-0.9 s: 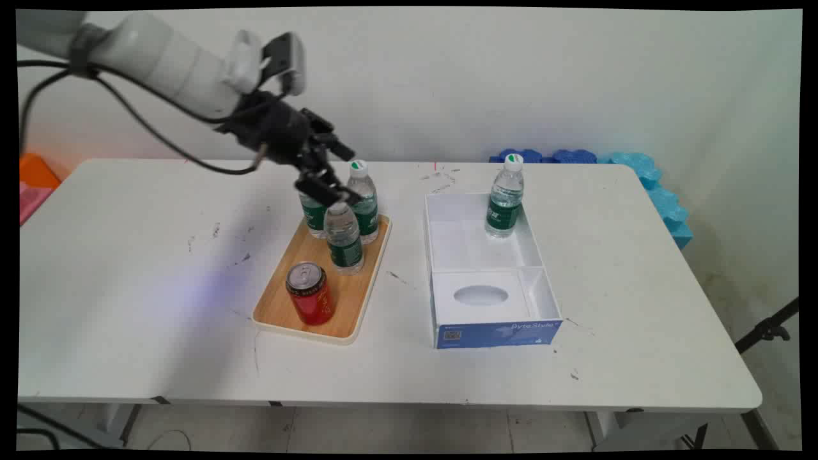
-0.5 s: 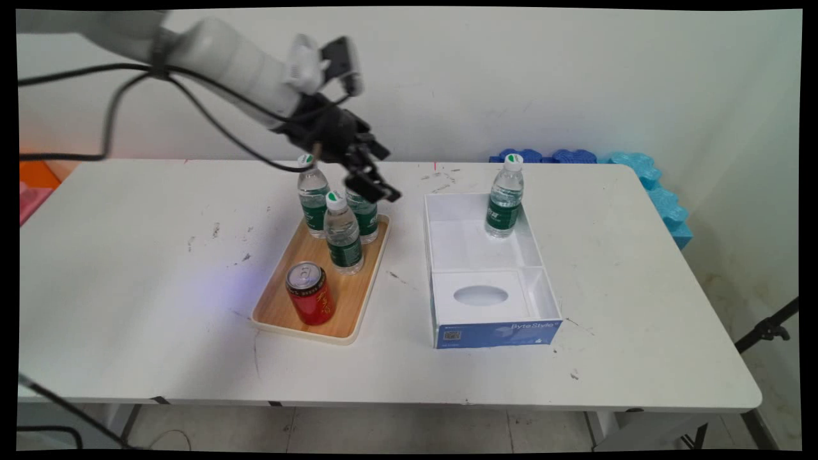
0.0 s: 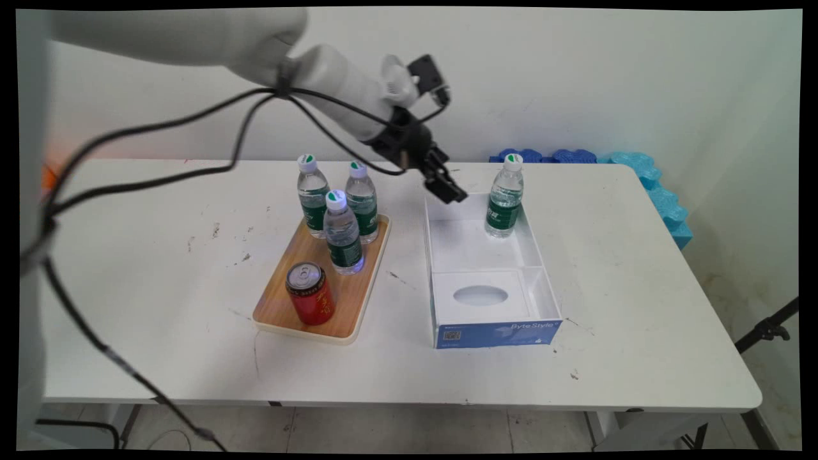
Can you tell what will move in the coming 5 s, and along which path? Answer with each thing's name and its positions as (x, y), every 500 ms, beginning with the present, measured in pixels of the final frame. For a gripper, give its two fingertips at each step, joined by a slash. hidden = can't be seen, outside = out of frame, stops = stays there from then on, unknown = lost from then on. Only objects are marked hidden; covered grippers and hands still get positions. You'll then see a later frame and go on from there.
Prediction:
clear water bottle with green label: (505, 198) (505, 198) (505, 198) (506, 198) (506, 189) (495, 180) (441, 179) (387, 178) (305, 185) (262, 188) (254, 194)
black robot gripper: (464, 197)/(447, 158) (500, 199)/(481, 164) (523, 203)/(504, 172) (525, 204)/(509, 179) (526, 195)/(511, 171) (516, 186)/(501, 160) (460, 186)/(449, 156) (405, 185)/(398, 152) (322, 195)/(320, 160) (278, 197)/(278, 165) (270, 204)/(267, 175)

